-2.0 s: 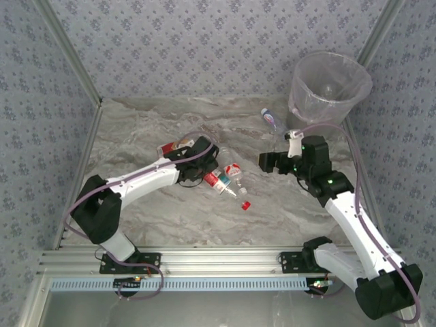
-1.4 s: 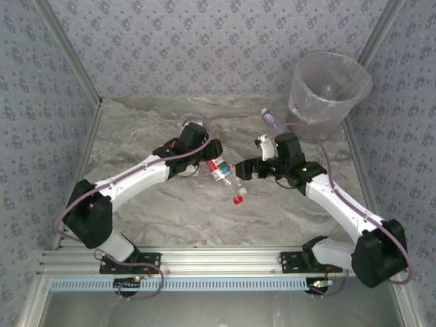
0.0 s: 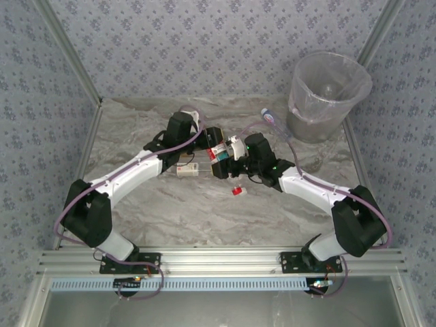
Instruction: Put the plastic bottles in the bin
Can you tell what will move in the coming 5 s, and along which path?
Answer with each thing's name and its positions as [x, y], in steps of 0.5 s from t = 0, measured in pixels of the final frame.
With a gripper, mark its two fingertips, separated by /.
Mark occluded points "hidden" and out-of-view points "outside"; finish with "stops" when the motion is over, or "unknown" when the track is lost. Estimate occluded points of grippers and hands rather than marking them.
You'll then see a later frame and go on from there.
large bottle with red cap: [222, 163] [223, 162] [231, 157] [247, 138] [264, 102] [292, 66] [324, 55] [323, 79] hidden hidden hidden
robot's left gripper: [210, 137]/[221, 134] [203, 134]/[220, 127] [174, 133]/[191, 124] [144, 144]/[163, 133] [136, 163]/[152, 147] [138, 166]/[152, 149] [145, 165]/[158, 149] [147, 165]/[160, 149] [146, 165]/[160, 148] [148, 167]/[162, 151] [150, 166]/[163, 150]
robot's right gripper: [211, 167]/[222, 162] [212, 168]/[221, 163] [222, 165]/[232, 160] [237, 145]/[249, 140] [252, 107]/[265, 101] [276, 68]/[292, 64] [315, 52]/[333, 55] [325, 52]/[343, 56] [334, 56]/[353, 61] [311, 64]/[333, 67] [266, 73]/[290, 69]

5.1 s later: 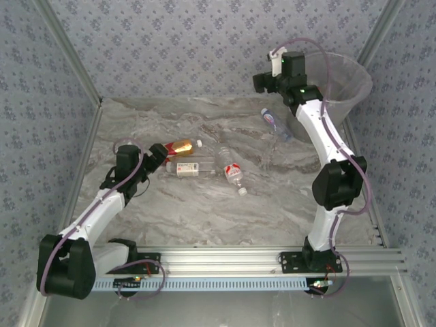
blue-tinted bottle: [276, 125] [276, 125] [276, 125] [275, 125] [269, 127] [264, 129] [263, 128] [261, 127] [262, 128] [264, 125] [266, 113]
robot's left gripper: [150, 166]/[163, 150] [149, 166]/[162, 150] [149, 167]/[162, 150] [151, 167]/[164, 152] [153, 170]/[166, 155] [153, 169]/[167, 154] [153, 169]/[167, 154] [153, 169]/[167, 153] [153, 169]/[167, 153] [154, 169]/[168, 154] [161, 167]/[177, 154]
robot's right gripper: [259, 77]/[284, 71] [252, 97]/[274, 91] [253, 113]/[275, 108] [260, 116]/[281, 113] [258, 124]/[279, 121] [252, 128]/[271, 125] [252, 132]/[269, 130] [254, 133]/[266, 131] [256, 134]/[266, 132] [258, 127]/[268, 126] [257, 118]/[267, 117]

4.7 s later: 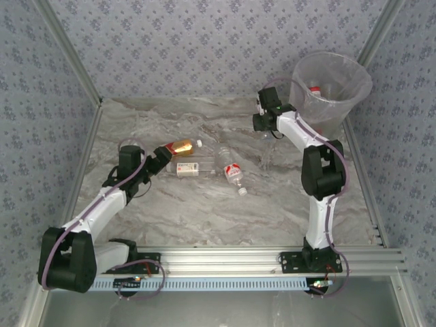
blue-tinted bottle: [264, 122] [267, 106] [275, 91] [305, 76] [334, 62] [337, 66] hidden hidden hidden hidden [337, 97]
robot's left gripper: [154, 168]/[168, 153] [167, 163]/[183, 152] [183, 157]/[201, 151] [190, 155]/[208, 152] [190, 156]/[209, 152] [190, 156]/[208, 153] [190, 156]/[209, 153] [189, 156]/[208, 153] [185, 158]/[204, 153] [174, 159]/[195, 152] [182, 156]/[202, 150]
robot's right gripper: [258, 124]/[268, 123] [257, 113]/[268, 112] [263, 98]/[274, 98] [298, 80]/[310, 81] [322, 65]/[335, 69] [333, 68]/[345, 73] [339, 79]/[353, 84] [336, 78]/[355, 85] [332, 77]/[352, 84] [323, 69]/[350, 77] [300, 90]/[328, 96]

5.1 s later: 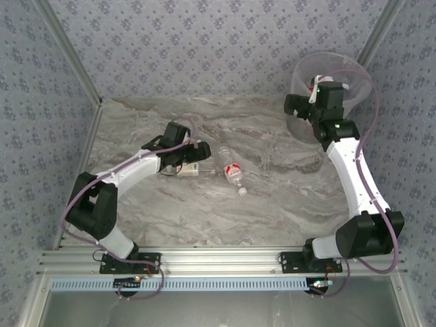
clear bottle with white label: [192, 168] [195, 173] [198, 177] [199, 178] [200, 178] [200, 178] [198, 178] [198, 166] [203, 164] [209, 165] [212, 164]
robot's left gripper: [186, 158]/[207, 152] [185, 157]/[207, 154] [188, 164]/[209, 160] [188, 170]/[210, 171] [187, 172]/[201, 190] [185, 172]/[196, 190] [187, 177]/[194, 189] [189, 159]/[199, 171] [197, 155]/[208, 165] [204, 156]/[216, 168] [206, 158]/[218, 169]
robot's right gripper: [292, 99]/[319, 103] [254, 147]/[278, 144] [255, 151]/[278, 151] [255, 148]/[279, 148] [257, 146]/[282, 146] [260, 144]/[285, 144] [262, 143]/[287, 144] [255, 144]/[278, 147] [235, 144]/[252, 149] [219, 141]/[233, 144] [217, 140]/[226, 142]

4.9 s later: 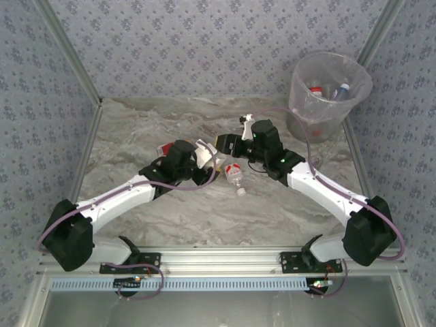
clear bottle with white label: [212, 164] [214, 164] [230, 157] [246, 149] [263, 135] [286, 97] [302, 80] hidden hidden hidden hidden
robot's left gripper: [206, 157]/[217, 169] [207, 156]/[220, 170] [190, 147]/[209, 160] [161, 144]/[184, 146] [138, 151]/[161, 143] [135, 156]/[157, 146] [134, 156]/[156, 146] [132, 156]/[154, 146] [133, 159]/[154, 148] stops
robot's right gripper: [217, 140]/[226, 142] [219, 140]/[228, 141] [229, 136]/[239, 138] [243, 133]/[254, 135] [265, 118]/[277, 121] [292, 81]/[305, 84] [313, 58]/[328, 61] [331, 48]/[345, 53] [332, 49]/[345, 52] [335, 60]/[347, 64] [315, 69]/[334, 73]

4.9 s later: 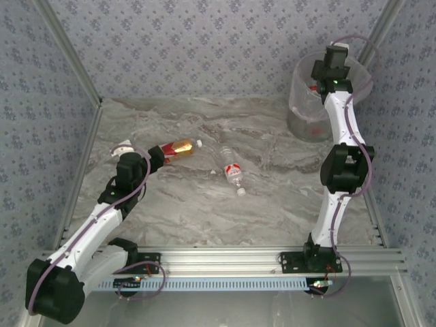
robot's right gripper: [322, 66]/[339, 70] [307, 62]/[329, 67] [313, 70]/[328, 74] [312, 77]/[322, 80] [311, 69]/[329, 75] [277, 98]/[302, 101] [234, 137]/[257, 132] [220, 156]/[241, 149] [219, 160]/[238, 154] [220, 163]/[234, 157] [221, 161]/[233, 156]

